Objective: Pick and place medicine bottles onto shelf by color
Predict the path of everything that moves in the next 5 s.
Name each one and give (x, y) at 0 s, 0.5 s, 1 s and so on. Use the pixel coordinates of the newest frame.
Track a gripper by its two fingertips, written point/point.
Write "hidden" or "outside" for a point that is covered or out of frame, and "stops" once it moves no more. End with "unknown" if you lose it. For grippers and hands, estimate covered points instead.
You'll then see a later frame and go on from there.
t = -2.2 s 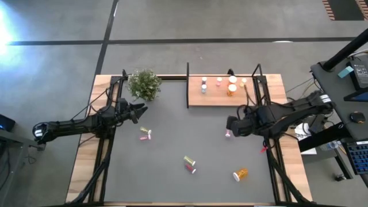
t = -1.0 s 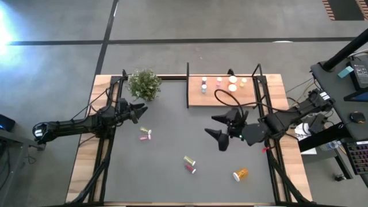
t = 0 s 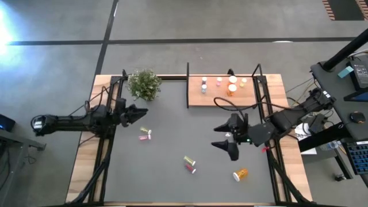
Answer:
pink medicine bottle: (228, 132) (228, 132) (228, 132) (228, 132) (228, 132) (228, 132) hidden hidden hidden hidden (212, 118)
robot's left gripper: (149, 111)/(148, 113) (154, 111)/(151, 114) (169, 112)/(166, 119) (168, 108)/(165, 115) (163, 104)/(160, 111) (163, 103)/(160, 111) (163, 103)/(160, 111) (163, 103)/(160, 111) (163, 103)/(160, 111) (167, 105)/(164, 112) (181, 104)/(184, 112)
robot's right gripper: (211, 143)/(214, 130) (238, 141)/(235, 126) (245, 136)/(236, 126) (238, 133)/(228, 125) (234, 133)/(225, 125) (233, 134)/(224, 127) (233, 134)/(226, 126) (232, 134)/(226, 126) (230, 131)/(227, 127) (227, 129)/(226, 125) (211, 115)/(211, 112)

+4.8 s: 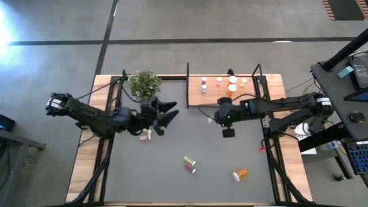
pink medicine bottle: (213, 120) (209, 114) (206, 113) (204, 112) (199, 108) (197, 104) (201, 99) (201, 99) (201, 98) (202, 108) (204, 122)
robot's left gripper: (176, 103)/(177, 110) (187, 106)/(191, 116) (199, 107)/(202, 118) (199, 105)/(203, 115) (201, 101)/(204, 111) (201, 98)/(203, 104) (200, 95)/(203, 101) (201, 96)/(202, 100) (201, 97)/(202, 100) (201, 100)/(203, 103) (204, 133)/(204, 136)
robot's right gripper: (216, 121)/(216, 117) (208, 111)/(208, 107) (206, 117)/(206, 113) (204, 116)/(204, 111) (198, 111)/(198, 107) (196, 107)/(197, 103) (201, 103)/(201, 98) (200, 103)/(201, 98) (201, 105)/(202, 100) (218, 106)/(219, 96) (220, 125)/(218, 115)

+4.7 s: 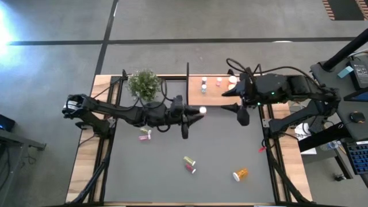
pink medicine bottle: (202, 112) (205, 128) (206, 138) (206, 137) (206, 136) (209, 136) (218, 111) hidden hidden hidden hidden
robot's left gripper: (202, 111)/(203, 114) (206, 137)/(205, 140) (207, 136)/(207, 139) (207, 135)/(207, 138) (207, 135)/(207, 137) (208, 132)/(208, 138) (207, 127)/(207, 133) (195, 116)/(195, 122) (189, 109)/(190, 116) stops
robot's right gripper: (221, 106)/(222, 96) (217, 133)/(213, 123) (209, 138)/(205, 128) (208, 139)/(203, 130) (207, 137)/(204, 133) (209, 136)/(206, 132) (217, 111)/(217, 107) (217, 91)/(219, 88) (215, 88)/(217, 85) stops

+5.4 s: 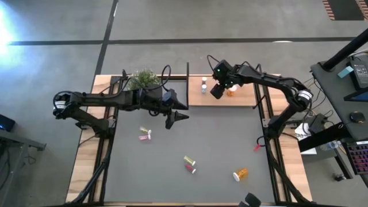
pink medicine bottle: (145, 137) (145, 137) hidden hidden hidden hidden hidden hidden (171, 139) (181, 139) (190, 139)
robot's left gripper: (188, 108)/(189, 116) (183, 114)/(185, 120) (167, 135)/(170, 141) (142, 136)/(145, 143) (138, 132)/(140, 140) (140, 133)/(141, 140) (143, 136)/(144, 143) (144, 138)/(145, 143) (154, 141)/(155, 144) (182, 141)/(182, 144) (190, 141)/(191, 144)
robot's right gripper: (216, 88)/(220, 83) (215, 92)/(218, 88) (217, 126)/(218, 119) (216, 140)/(216, 133) (213, 133)/(214, 127) (212, 131)/(214, 125) (212, 131)/(214, 125) (212, 131)/(214, 125) (212, 131)/(214, 125) (206, 136)/(206, 128) (199, 141)/(198, 129)

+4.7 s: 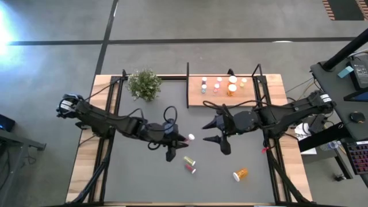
pink medicine bottle: (189, 139) (191, 139) (191, 140) (191, 140) (191, 139) (200, 126) (213, 105) hidden hidden hidden hidden
robot's left gripper: (188, 141)/(188, 144) (191, 140)/(192, 143) (191, 141)/(191, 144) (191, 141)/(191, 144) (191, 141)/(191, 145) (191, 133)/(193, 141) (191, 130)/(194, 138) (178, 111)/(181, 118) (177, 103)/(181, 111) stops
robot's right gripper: (204, 139)/(203, 129) (195, 142)/(194, 130) (191, 144)/(190, 134) (192, 142)/(191, 135) (192, 141)/(191, 136) (202, 128)/(203, 123) (217, 101)/(219, 98) (217, 96)/(220, 93) stops

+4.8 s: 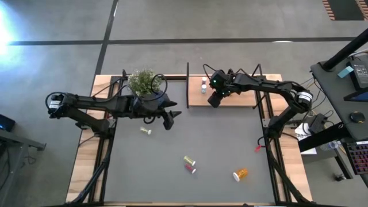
yellow medicine bottle: (145, 131) (145, 131) (145, 131) (145, 131) hidden (145, 131) (145, 131) (147, 131) (162, 126) (172, 119) (180, 114)
robot's left gripper: (177, 103)/(181, 110) (177, 103)/(181, 110) (177, 103)/(181, 110) (175, 105)/(179, 112) (160, 116)/(162, 124) (151, 126)/(149, 134) (148, 124)/(147, 132) (146, 129)/(147, 135) (158, 128)/(159, 130) (185, 108)/(186, 111) (192, 106)/(192, 109)
robot's right gripper: (214, 95)/(217, 92) (215, 97)/(218, 94) (216, 98)/(220, 94) (215, 92)/(220, 86) (214, 95)/(219, 89) (212, 104)/(216, 97) (212, 104)/(216, 97) (212, 104)/(216, 97) (211, 105)/(215, 98) (197, 113)/(196, 103) (192, 110)/(191, 100)

